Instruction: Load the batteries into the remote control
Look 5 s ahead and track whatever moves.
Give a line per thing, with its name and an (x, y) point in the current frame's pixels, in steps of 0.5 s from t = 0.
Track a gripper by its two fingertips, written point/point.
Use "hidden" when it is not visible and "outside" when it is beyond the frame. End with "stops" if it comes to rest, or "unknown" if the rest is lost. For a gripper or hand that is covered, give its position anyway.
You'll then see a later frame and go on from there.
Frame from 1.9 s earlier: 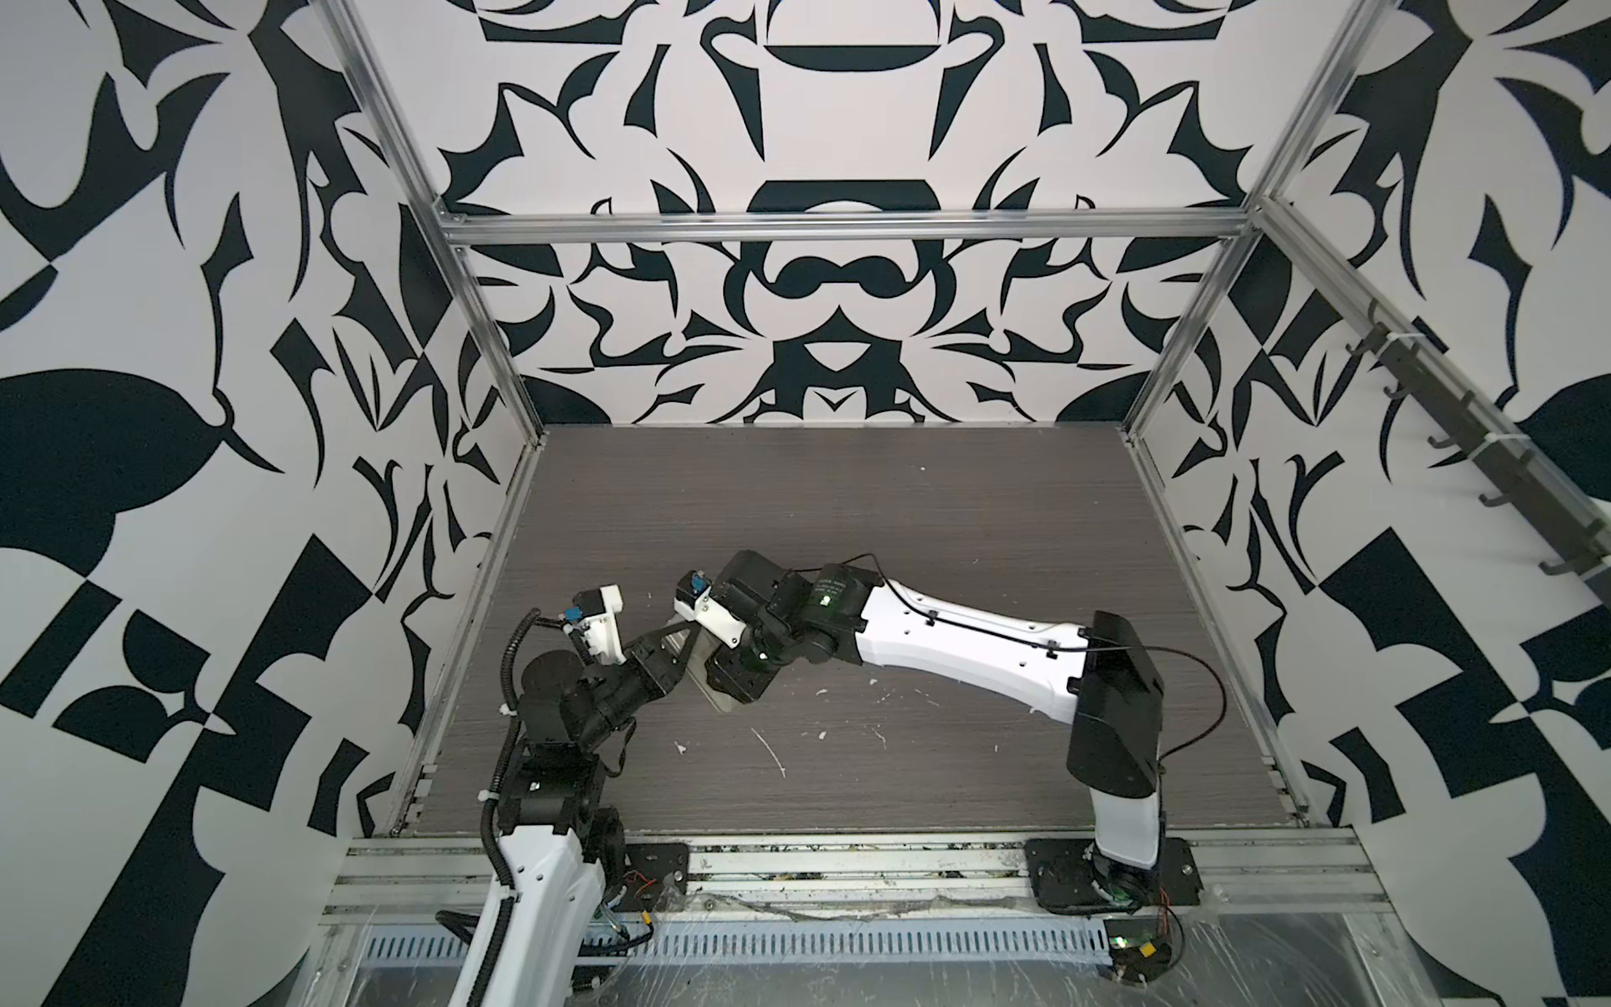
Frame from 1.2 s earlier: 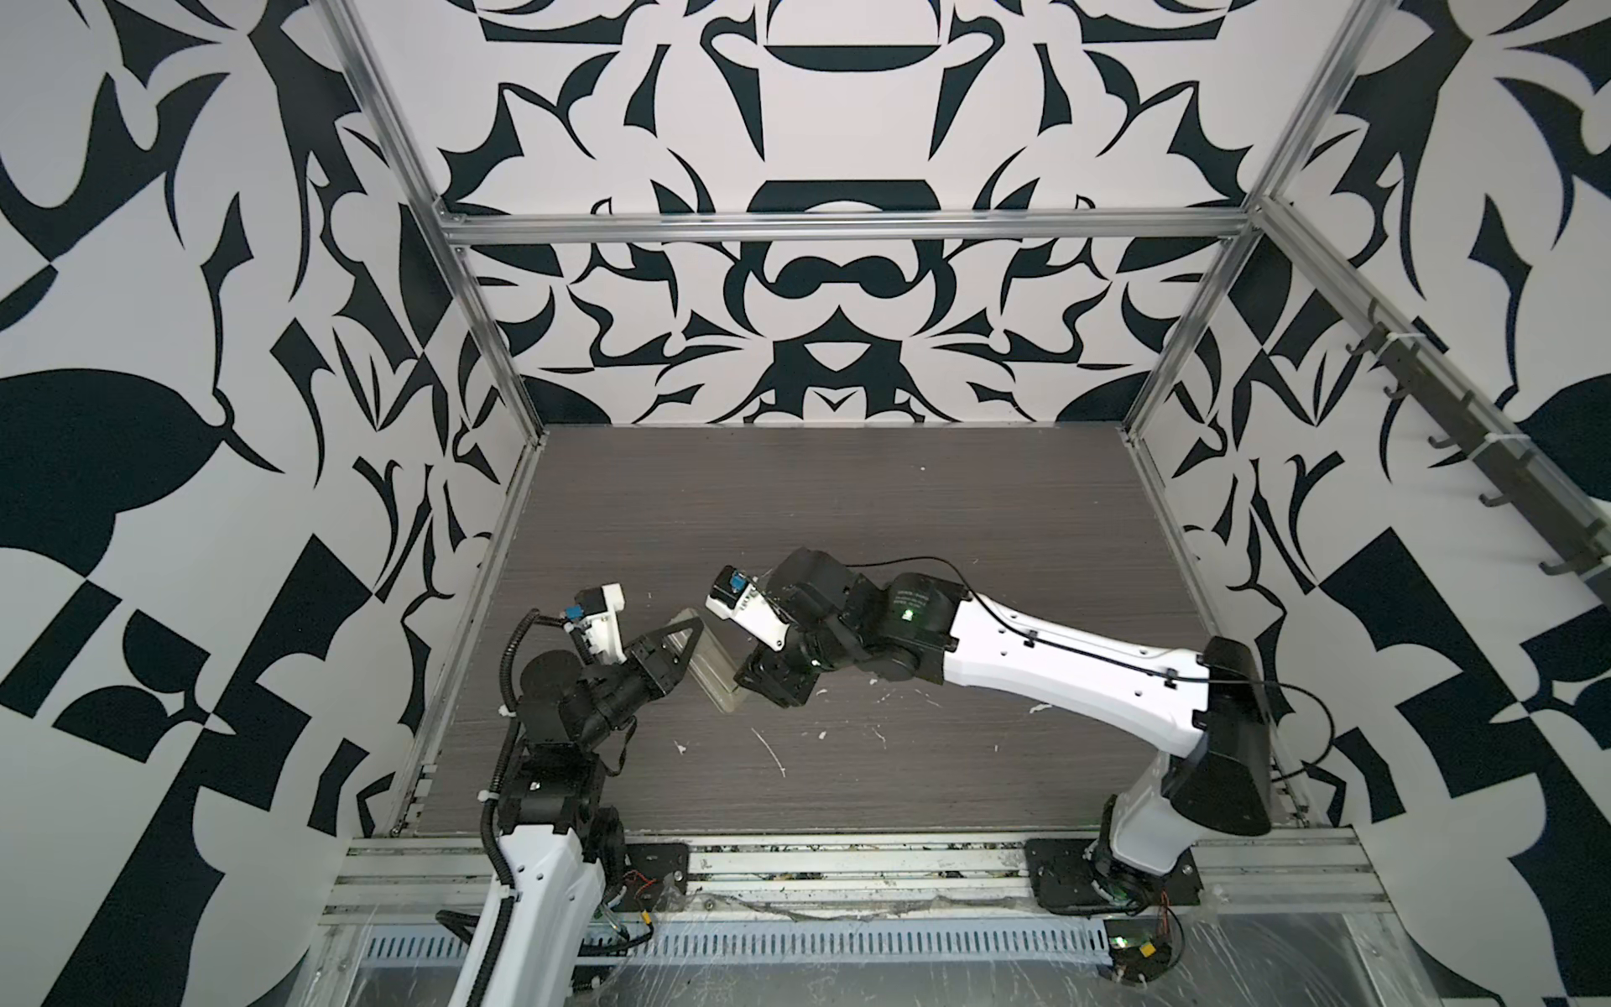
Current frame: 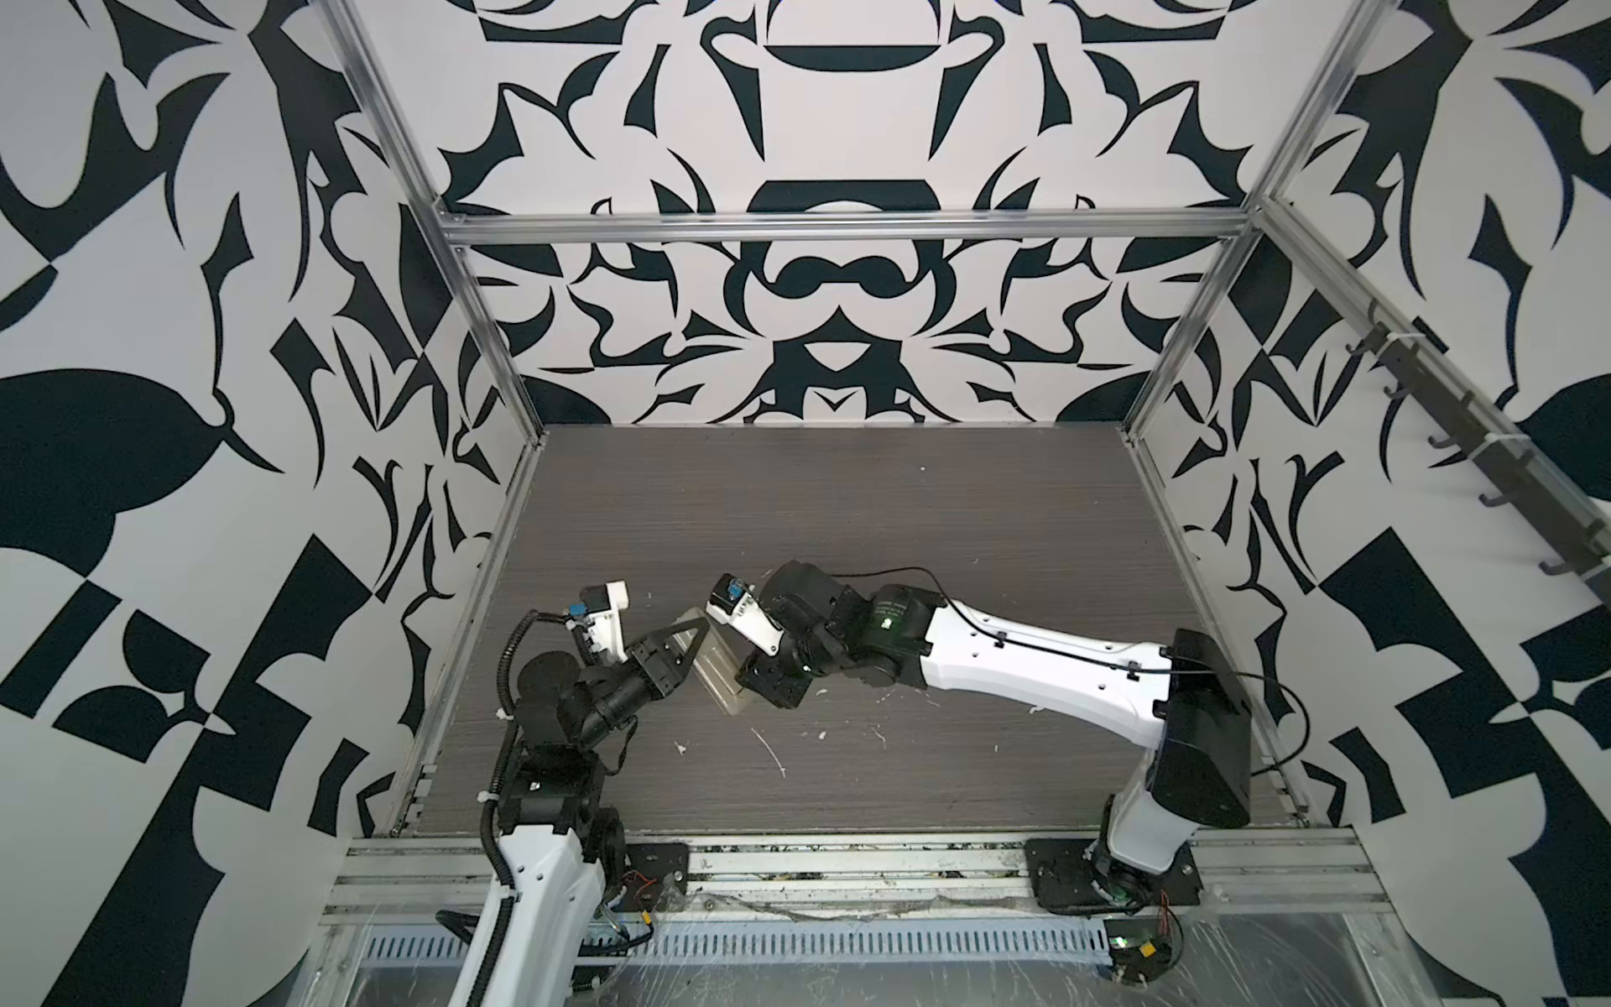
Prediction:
white remote control: (715, 662) (715, 662) (715, 662) (714, 661) (709, 654) (707, 649) (705, 647) (705, 647) (711, 634) (731, 591) (747, 555)
robot's left gripper: (701, 626)/(707, 624) (701, 626)/(706, 624) (699, 626)/(704, 624) (695, 627)/(701, 624) (689, 622)/(695, 618) (687, 620)/(693, 615) (683, 618)/(688, 611) (679, 616)/(683, 609) (678, 616)/(685, 609) (679, 616)/(701, 597) (697, 589)/(715, 588)
robot's right gripper: (738, 680)/(758, 649) (737, 683)/(756, 654) (734, 685)/(752, 657) (733, 683)/(758, 646) (716, 691)/(744, 649) (709, 683)/(737, 644) (710, 687)/(732, 655) (710, 682)/(729, 655) (712, 679)/(731, 654) (738, 646)/(758, 625) (758, 602)/(772, 584)

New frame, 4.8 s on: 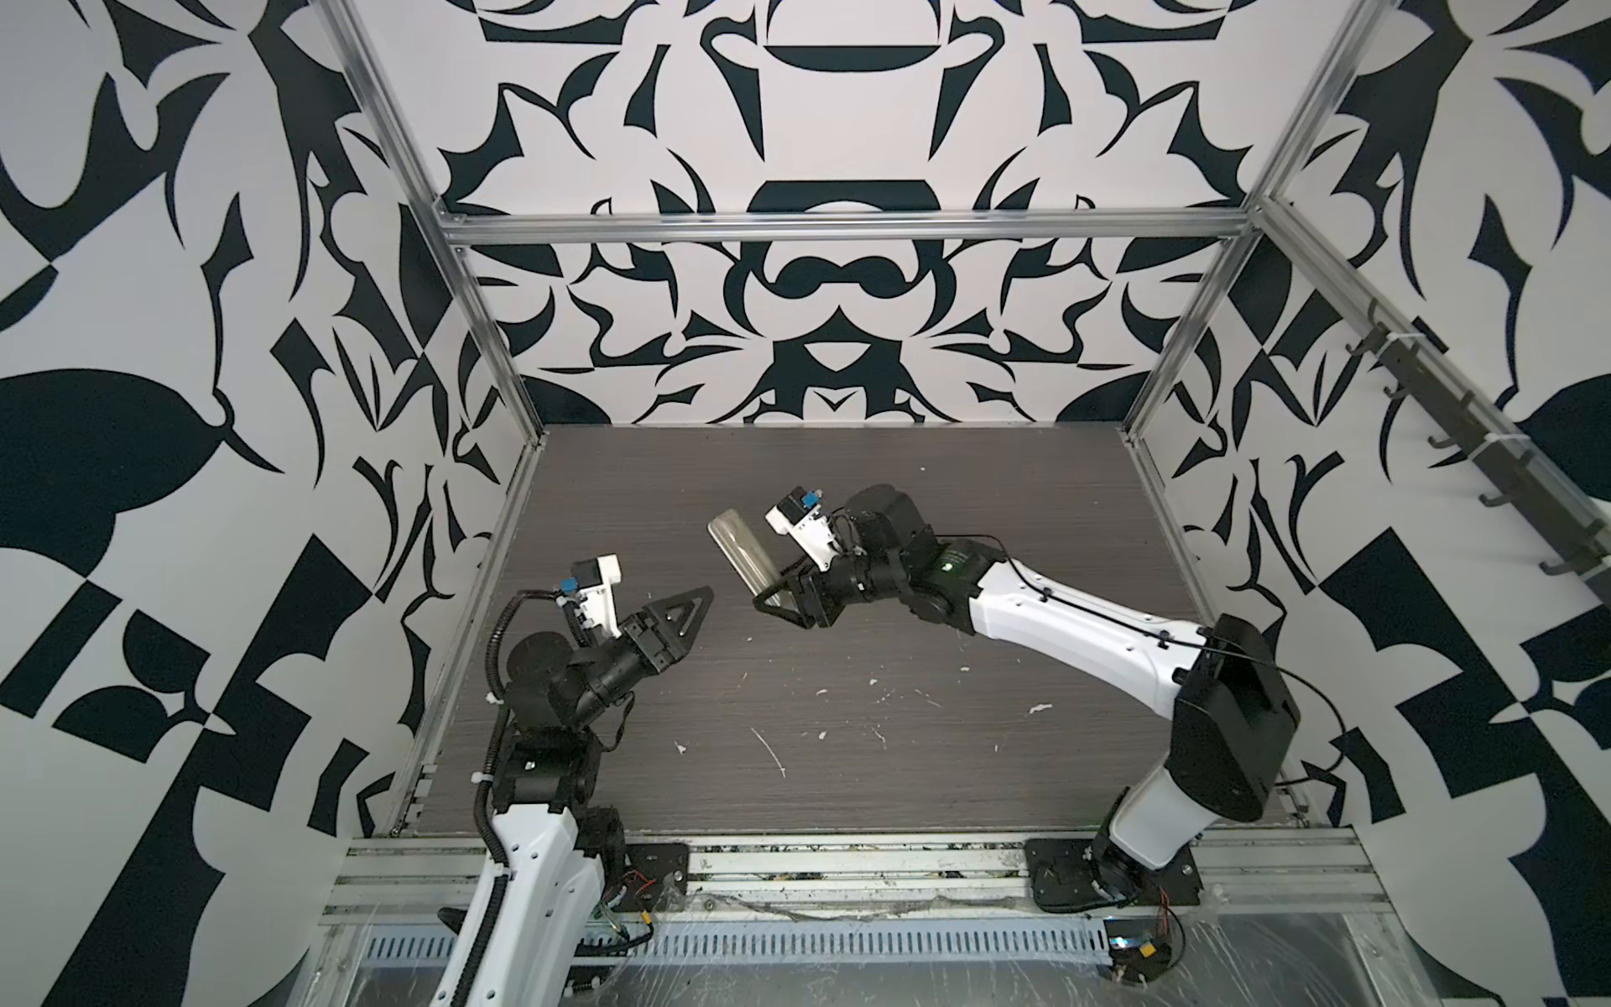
white remote control: (748, 556) (745, 554) (756, 535) (768, 516) (768, 520) (770, 521) (771, 519) (771, 522) (757, 527) (733, 545) (717, 573)
robot's left gripper: (691, 602)/(711, 592) (722, 568)/(739, 574) (756, 540)/(767, 558) (773, 532)/(781, 554) (774, 520)/(781, 542) (777, 515)/(781, 530) (779, 515)/(782, 529) (778, 515)/(784, 527) (755, 511)/(771, 519) (729, 540)/(752, 537) (709, 569)/(736, 561)
robot's right gripper: (755, 604)/(772, 586) (761, 602)/(770, 583) (776, 587)/(777, 571) (782, 578)/(776, 563) (784, 582)/(776, 568) (785, 581)/(777, 567) (783, 580)/(775, 566) (781, 584)/(777, 567) (794, 590)/(802, 570) (815, 597)/(845, 568) (844, 585)/(890, 557)

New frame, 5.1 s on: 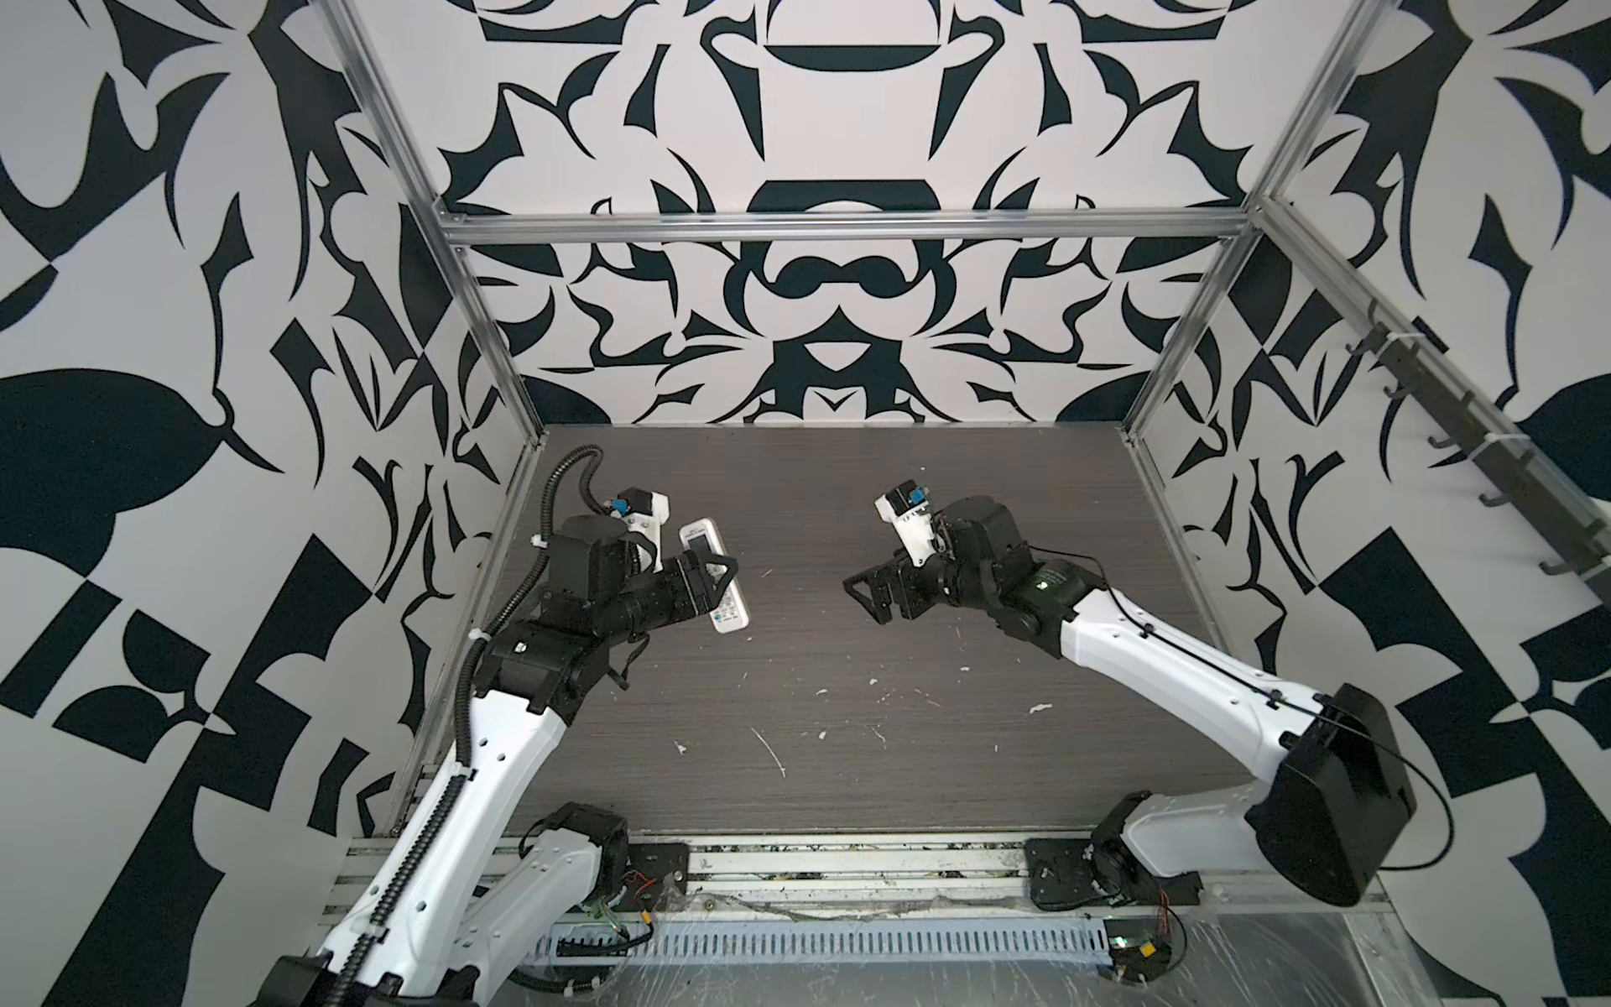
white remote control: (715, 577) (709, 601) (717, 613) (731, 641) (740, 657) (745, 663) stops
robot's left gripper: (707, 574)/(734, 565) (696, 601)/(726, 590) (705, 613)/(736, 602) (723, 640)/(755, 632) (726, 654)/(758, 648) (731, 659)/(764, 654) (735, 668)/(767, 664) (738, 667)/(770, 663) (739, 667)/(771, 663) (742, 665)/(774, 661) (724, 660)/(786, 652)
robot's right gripper: (846, 585)/(893, 557) (856, 591)/(905, 565) (855, 597)/(904, 573) (853, 597)/(902, 574) (851, 597)/(901, 575) (851, 597)/(900, 575) (851, 598)/(899, 576) (851, 598)/(900, 576) (851, 598)/(900, 576) (851, 597)/(900, 575) (894, 567)/(950, 545)

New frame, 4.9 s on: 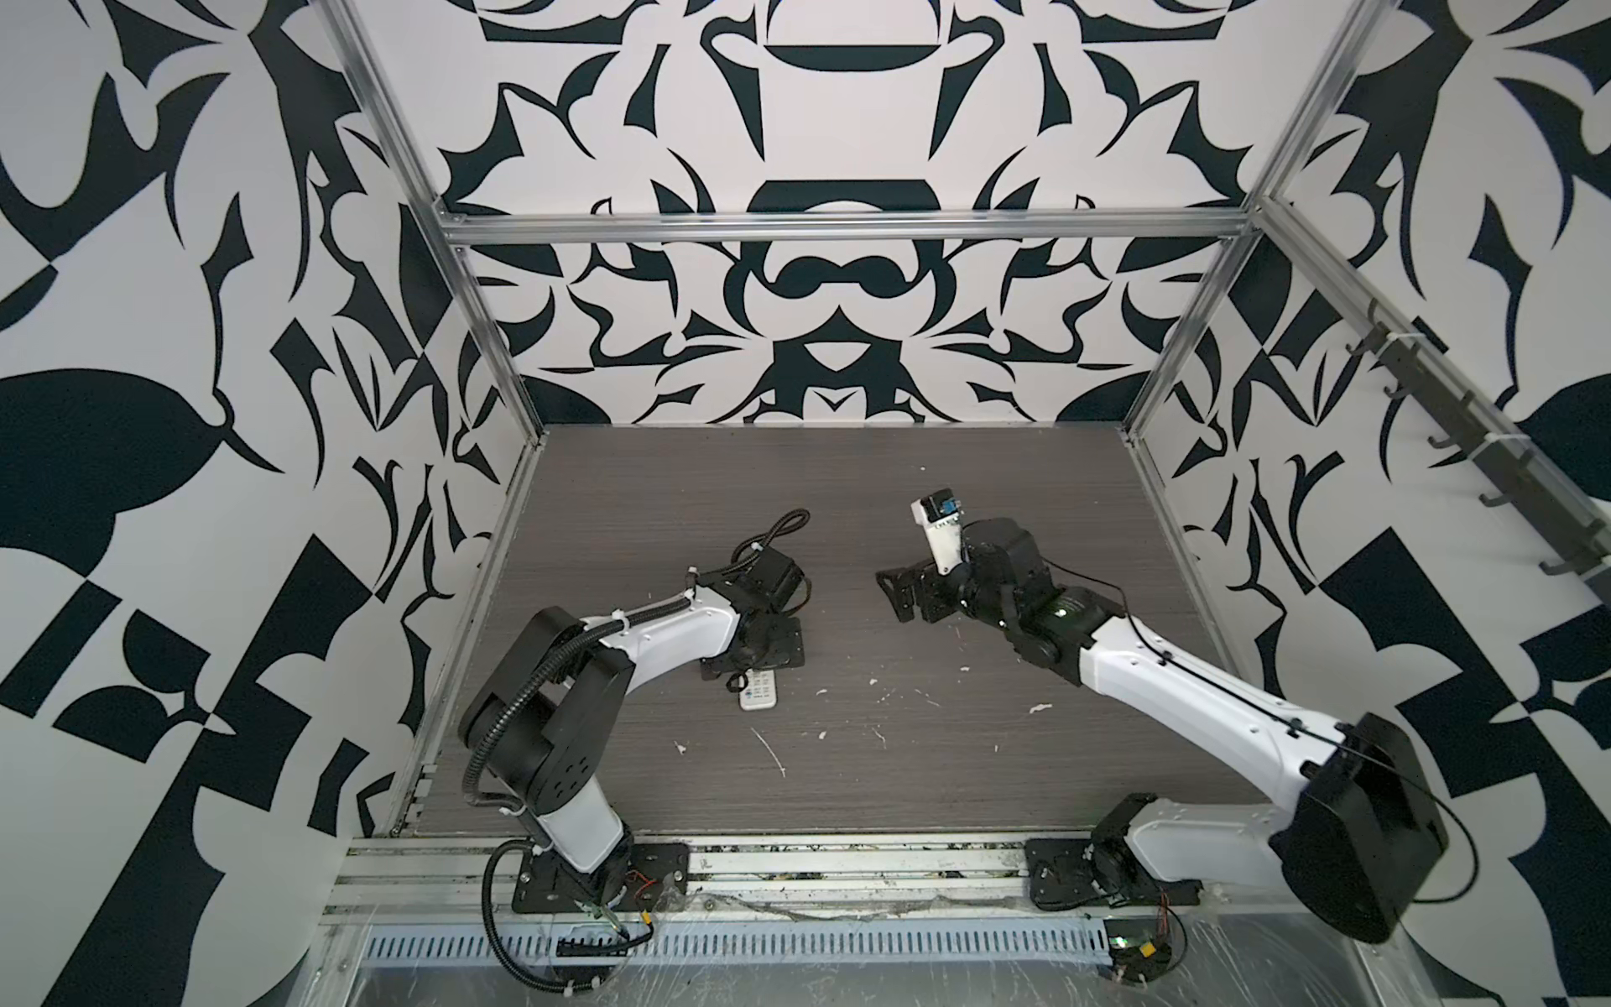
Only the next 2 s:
robot's left gripper: (727, 662)/(788, 653) (631, 602)/(696, 580) (560, 604)/(625, 586) (565, 580)/(627, 563) (563, 581)/(625, 563)
robot's right gripper: (880, 575)/(935, 551) (1011, 556)/(1079, 558) (1014, 568)/(1079, 566) (1034, 575)/(1099, 582) (1035, 572)/(1099, 580)

